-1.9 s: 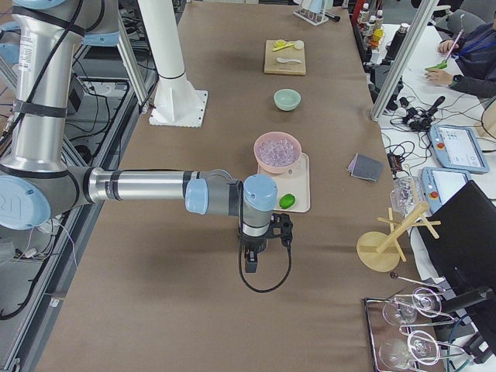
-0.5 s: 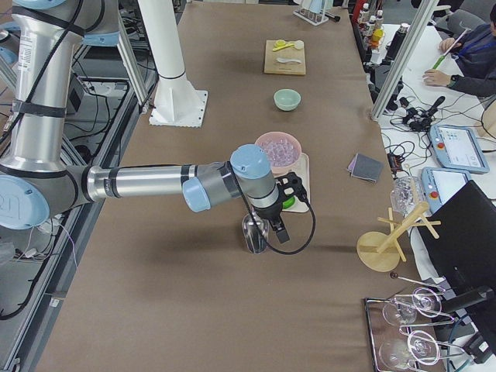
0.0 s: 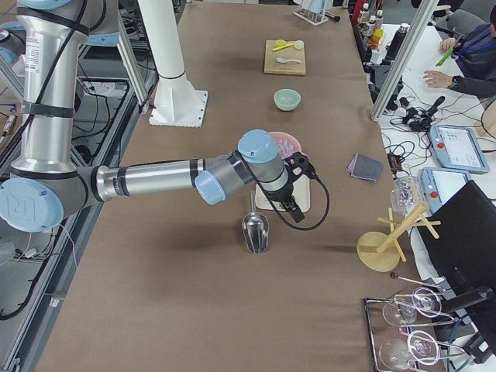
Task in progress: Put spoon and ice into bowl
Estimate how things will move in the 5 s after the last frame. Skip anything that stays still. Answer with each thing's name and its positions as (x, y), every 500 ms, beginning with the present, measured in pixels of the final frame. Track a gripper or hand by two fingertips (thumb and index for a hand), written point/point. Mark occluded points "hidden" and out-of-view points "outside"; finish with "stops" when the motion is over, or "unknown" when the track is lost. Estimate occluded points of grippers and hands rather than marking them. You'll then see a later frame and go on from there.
white spoon: (288, 60) (288, 60) (288, 60) (288, 60) (288, 60) (288, 60) (288, 60) (288, 62) (288, 73) (288, 84) (289, 89)
green-handled reacher stick: (453, 46) (455, 46) (456, 45) (454, 45) (454, 44) (454, 45) (454, 42) (456, 32) (457, 25) (459, 18) (462, 19)
hand on the left: (427, 71)/(423, 76) (438, 62)/(432, 65) (443, 58)/(436, 62) (440, 62)/(433, 66) (441, 60)/(434, 64) (441, 61)/(434, 65) (442, 60)/(435, 65) (446, 57)/(438, 62) (441, 61)/(434, 65) (436, 65)/(430, 68) (434, 67)/(429, 69)
hand on the right: (456, 43)/(450, 49) (457, 42)/(452, 48) (457, 41)/(453, 48) (456, 40)/(452, 47) (456, 40)/(452, 47) (456, 40)/(452, 47) (458, 36)/(456, 40) (462, 24)/(466, 20) (464, 19)/(469, 15) (465, 15)/(471, 10) (467, 15)/(473, 10)
robot's left gripper: outside outside/(295, 4) (300, 26)/(296, 31) (296, 45)/(295, 52) (294, 53)/(293, 60) (292, 58)/(290, 63) (290, 61)/(290, 62) (293, 61)/(293, 62) (296, 69)/(297, 70) (292, 83)/(293, 84) (289, 87)/(291, 89)
robot's right gripper: (282, 200)/(297, 221) (289, 172)/(305, 190) (293, 140)/(305, 157) (289, 136)/(298, 150) (286, 136)/(294, 149) (285, 136)/(293, 149) (285, 135)/(293, 149) (284, 136)/(292, 149) (284, 135)/(289, 149) (283, 131)/(284, 146) (283, 130)/(283, 145)

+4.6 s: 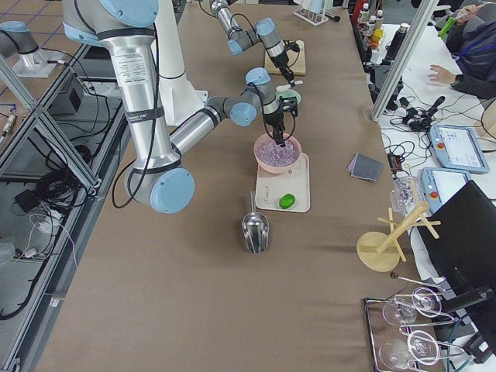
white spoon: (288, 86) (289, 90) (290, 94) stops
clear ice cube: (269, 150) (269, 150) (269, 150) (269, 150) (269, 150) (269, 150) (269, 150) (268, 149) (273, 131) (278, 112) (282, 96)
green-handled reacher stick: (459, 16) (463, 20) (466, 23) (469, 26) (470, 27) (466, 34) (462, 39) (461, 34) stops
robot's left gripper: (292, 84)/(293, 85) (288, 86)/(291, 89) (285, 71)/(287, 77) (288, 55)/(288, 60) (289, 54)/(288, 60) (289, 54)/(288, 60) (289, 54)/(288, 60) (288, 54)/(288, 60) (292, 46)/(290, 52) (303, 20)/(299, 26) outside/(298, 4)
robot's right gripper: (283, 131)/(284, 146) (282, 131)/(283, 145) (281, 133)/(281, 148) (277, 139)/(275, 153) (273, 142)/(271, 152) (271, 144)/(269, 150) (270, 144)/(268, 150) (269, 144)/(268, 149) (278, 132)/(277, 137) (284, 104)/(283, 109) (283, 92)/(283, 96)

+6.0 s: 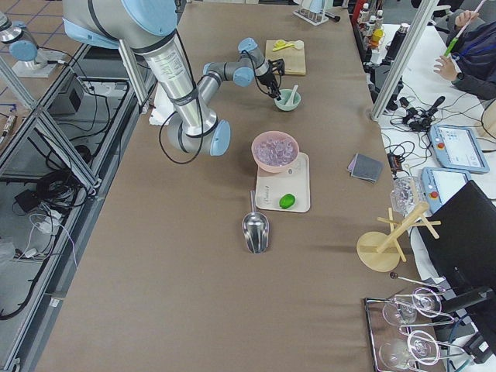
hand on the left: (445, 57)/(436, 60) (445, 57)/(436, 60) (433, 68)/(428, 71) stops
robot's right gripper: (279, 95)/(279, 99) (278, 95)/(278, 101) (280, 90)/(280, 102) (293, 100)/(293, 113) (303, 118)/(305, 133) (299, 161)/(304, 179) (278, 209)/(285, 231) (243, 243)/(249, 270) (252, 234)/(252, 262) (247, 233)/(245, 260) (243, 240)/(242, 267)

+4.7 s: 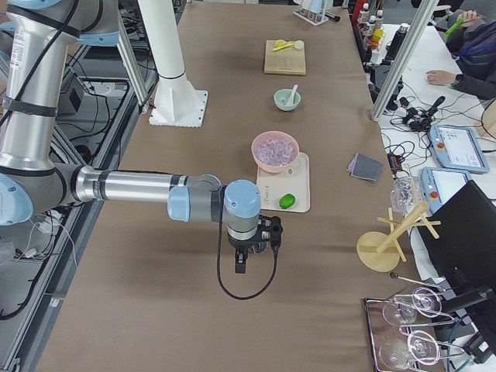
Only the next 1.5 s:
robot's right gripper: (243, 238)/(242, 266) (242, 241)/(241, 268) (237, 244)/(234, 272) (236, 245)/(233, 272)

